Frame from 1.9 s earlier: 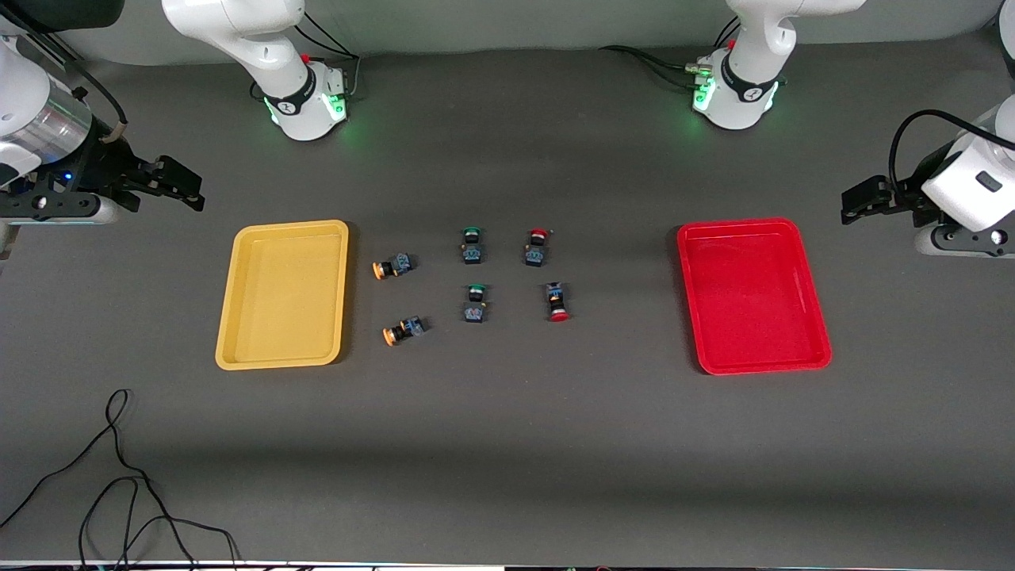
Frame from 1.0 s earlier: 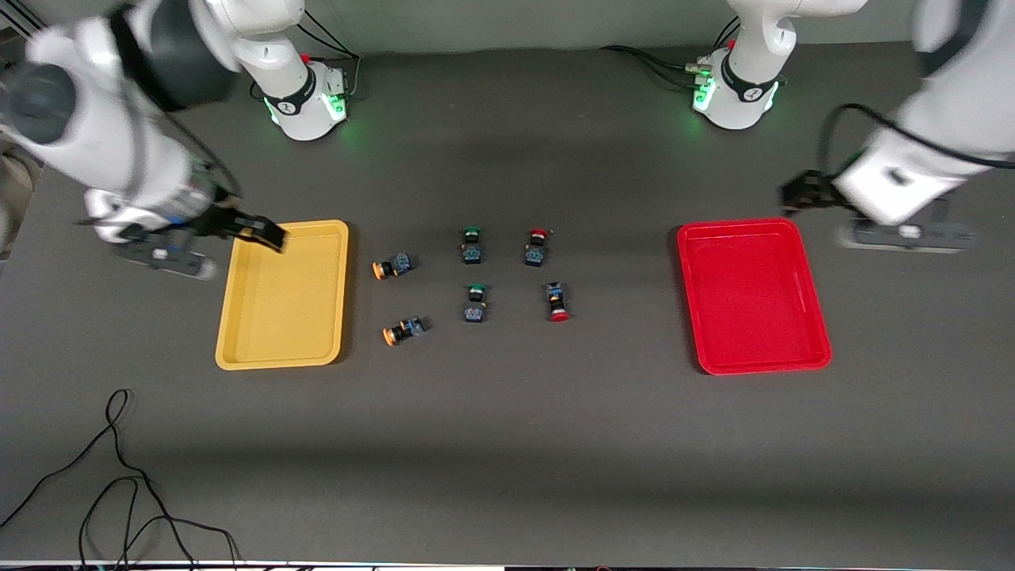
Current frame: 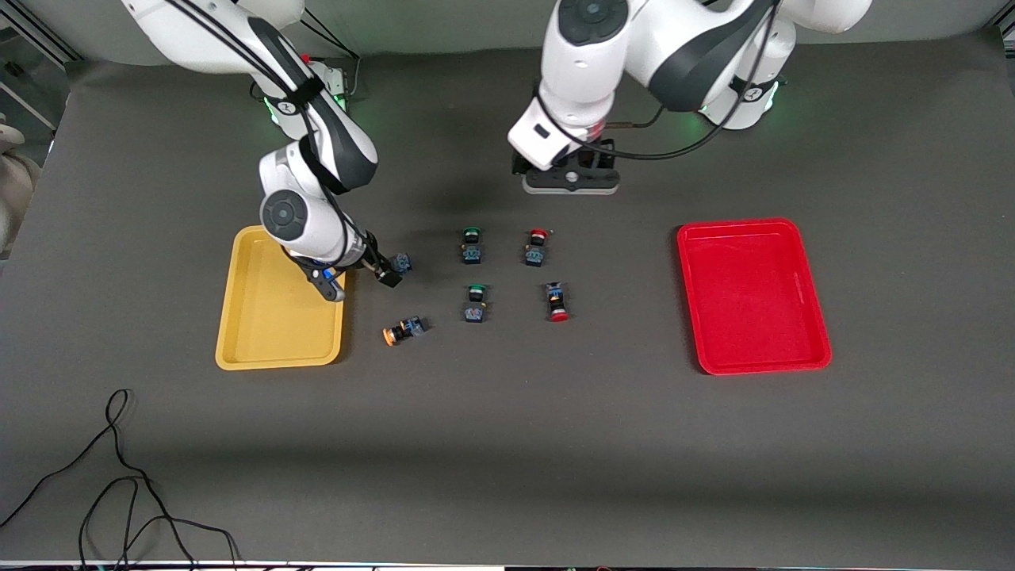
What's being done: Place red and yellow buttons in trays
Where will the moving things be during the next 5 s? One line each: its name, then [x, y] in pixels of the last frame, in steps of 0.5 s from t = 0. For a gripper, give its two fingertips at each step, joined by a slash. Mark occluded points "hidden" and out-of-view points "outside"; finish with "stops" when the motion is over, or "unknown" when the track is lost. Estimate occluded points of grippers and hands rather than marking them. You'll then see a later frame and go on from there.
yellow push button: [393, 266] [393, 266] [355, 259] [315, 252] [277, 247] [283, 254] [286, 264] [287, 266] hidden hidden hidden
red push button: [536, 247] [536, 247] hidden hidden hidden hidden [712, 255] [730, 287] [730, 302] stops
robot's left gripper: [531, 183]/[584, 183] [521, 217]/[567, 217] [524, 247]/[564, 247] [522, 254]/[562, 254] [529, 259]/[551, 258] [548, 266]/[566, 264] [667, 267]/[687, 265] [740, 301]/[759, 301] [718, 313]/[741, 313] [737, 294]/[786, 292] [615, 285]/[661, 274]
robot's right gripper: [372, 246]/[397, 275] [382, 251]/[404, 279] [390, 260]/[401, 274] [365, 255]/[376, 267] [272, 245]/[285, 255] [283, 254]/[295, 262] [274, 258]/[295, 272] [258, 271]/[289, 294] [337, 303]/[366, 331] [383, 313]/[408, 342] [390, 315]/[412, 340]

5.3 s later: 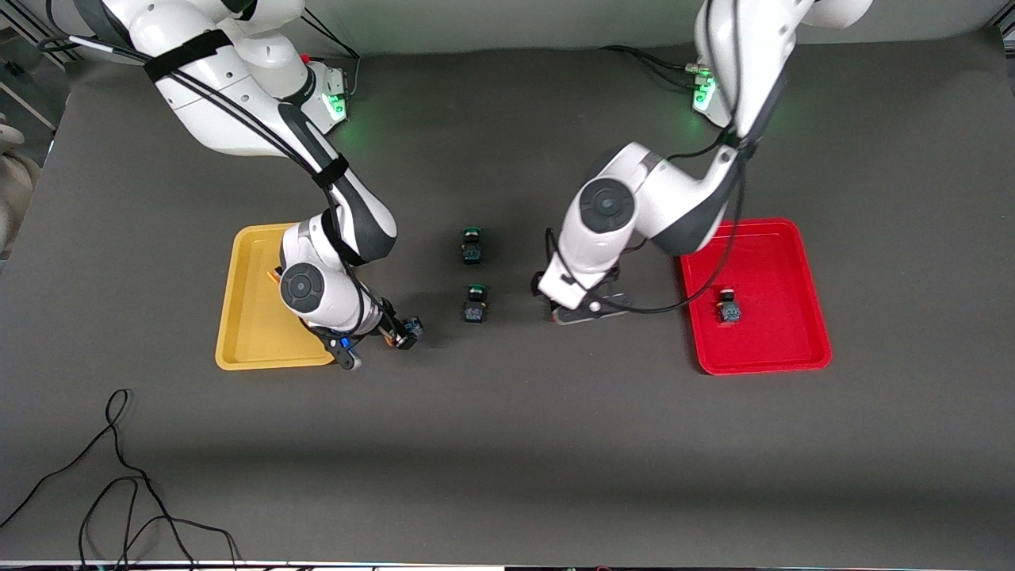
yellow push button: [403, 332] [403, 330] [363, 321] [314, 314] [275, 315] [283, 319] stops
robot's left gripper: [549, 295]/[594, 286] [532, 306]/[572, 299] [539, 301]/[554, 297] [546, 305]/[560, 300] [672, 287]/[690, 283] [784, 291]/[800, 290] [765, 295]/[783, 296] [814, 279]/[867, 280] [864, 219]/[930, 221] [853, 202]/[922, 207] [852, 210]/[920, 215]
robot's right gripper: [393, 316]/[412, 338] [396, 319]/[410, 335] [389, 324]/[398, 334] [293, 308]/[304, 318] [270, 312]/[281, 319] [278, 318]/[289, 325] [272, 315]/[294, 330] [239, 276]/[277, 291] [180, 215]/[228, 221] [115, 186]/[172, 187] [110, 225]/[169, 226]

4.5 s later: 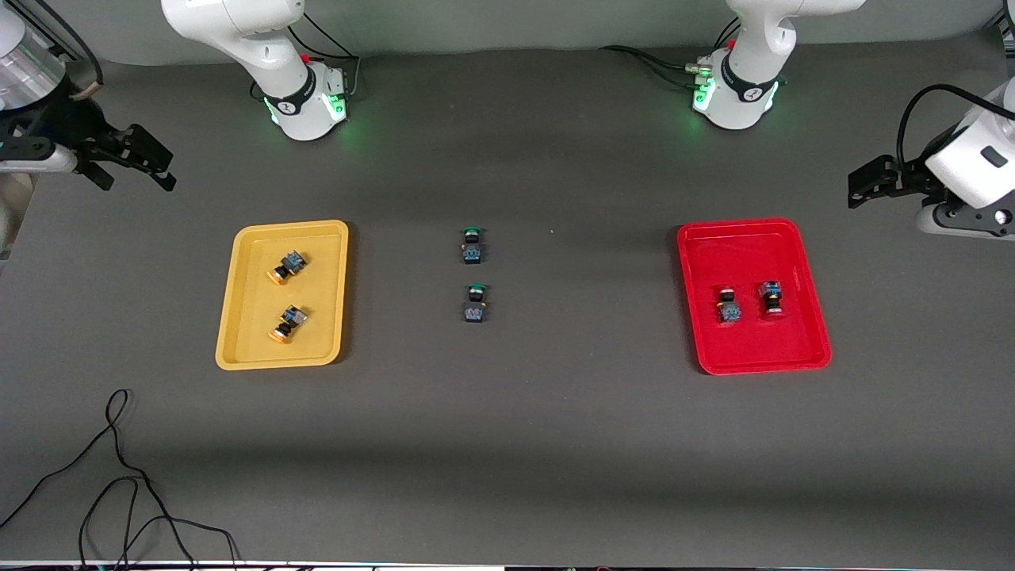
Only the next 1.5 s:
robot's right gripper: [114, 187]/[171, 188] [111, 227]/[170, 228] [116, 225]/[175, 226] [128, 232]/[186, 231]

